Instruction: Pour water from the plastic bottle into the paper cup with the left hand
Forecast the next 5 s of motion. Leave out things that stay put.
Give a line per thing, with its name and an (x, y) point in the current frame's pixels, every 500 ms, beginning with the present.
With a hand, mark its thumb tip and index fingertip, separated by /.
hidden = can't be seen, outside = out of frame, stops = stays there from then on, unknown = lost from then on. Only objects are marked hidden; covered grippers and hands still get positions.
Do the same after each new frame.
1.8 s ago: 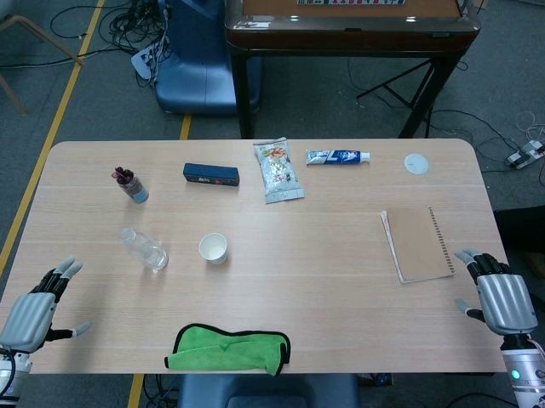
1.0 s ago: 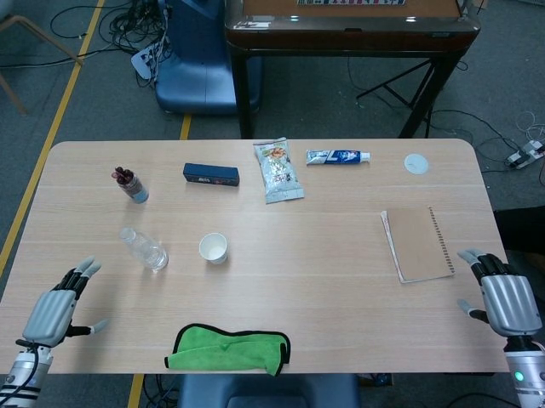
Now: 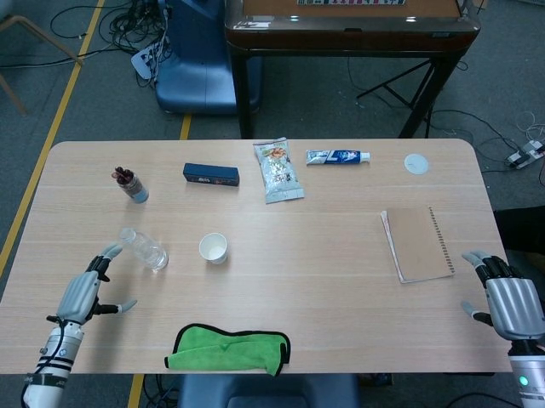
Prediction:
clear plastic bottle: (146, 250) (146, 250) (146, 250) (146, 250) (150, 249) (154, 249) (157, 249) (159, 249) stops
left robot hand: (136, 301)/(122, 247) (138, 292)/(121, 242) (143, 283)/(124, 235) (151, 276)/(129, 229) (158, 272)/(137, 225) (163, 270)/(143, 224) (168, 268)/(149, 223) (170, 265)/(150, 220) (172, 262)/(150, 219) (173, 262)/(154, 222) (175, 261)/(161, 228)

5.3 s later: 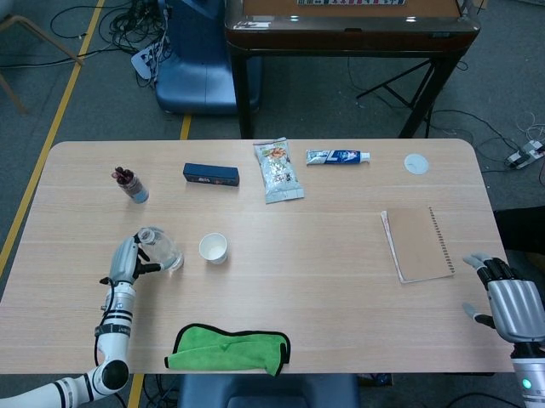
clear plastic bottle: (163, 250) (164, 254) (170, 257) (175, 257) (178, 254) (180, 252) (176, 242) (173, 237) (172, 235) (170, 234) (168, 232)
left robot hand: (175, 261)/(163, 232) (176, 262)/(165, 236) (181, 261)/(172, 240) (187, 263)/(180, 239) (191, 265)/(185, 241) (193, 264)/(189, 240) (187, 252)/(184, 231) (183, 247)/(180, 227) (181, 247)/(180, 226) (178, 247)/(180, 226) (175, 247)/(182, 226)

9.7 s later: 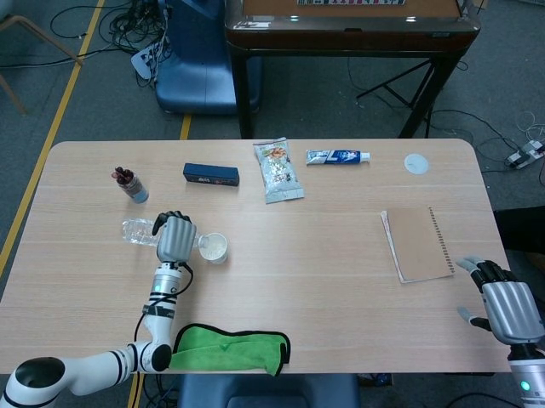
left robot hand: (175, 248)/(186, 230) (176, 251)/(185, 229) (180, 247)/(178, 224) (186, 249)/(176, 224) (190, 247)/(177, 222) (190, 246)/(175, 221) (185, 245)/(170, 221) (181, 246)/(164, 222) (178, 248)/(161, 224) (177, 249)/(160, 225) (175, 251)/(159, 224)

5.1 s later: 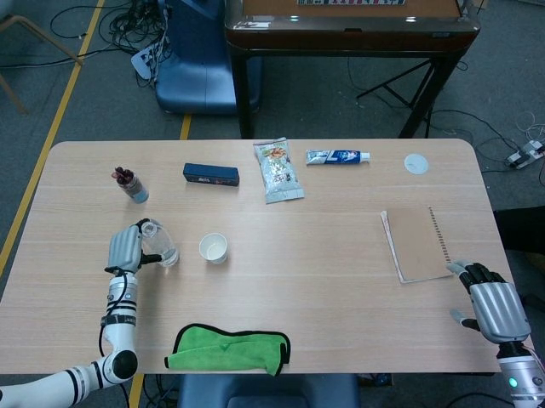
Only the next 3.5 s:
left robot hand: (175, 251)/(158, 224) (173, 253)/(157, 218) (172, 255)/(155, 214) (164, 259)/(148, 215) (152, 269)/(139, 224) (136, 286)/(133, 238) (122, 303)/(125, 264) (111, 328)/(112, 291)

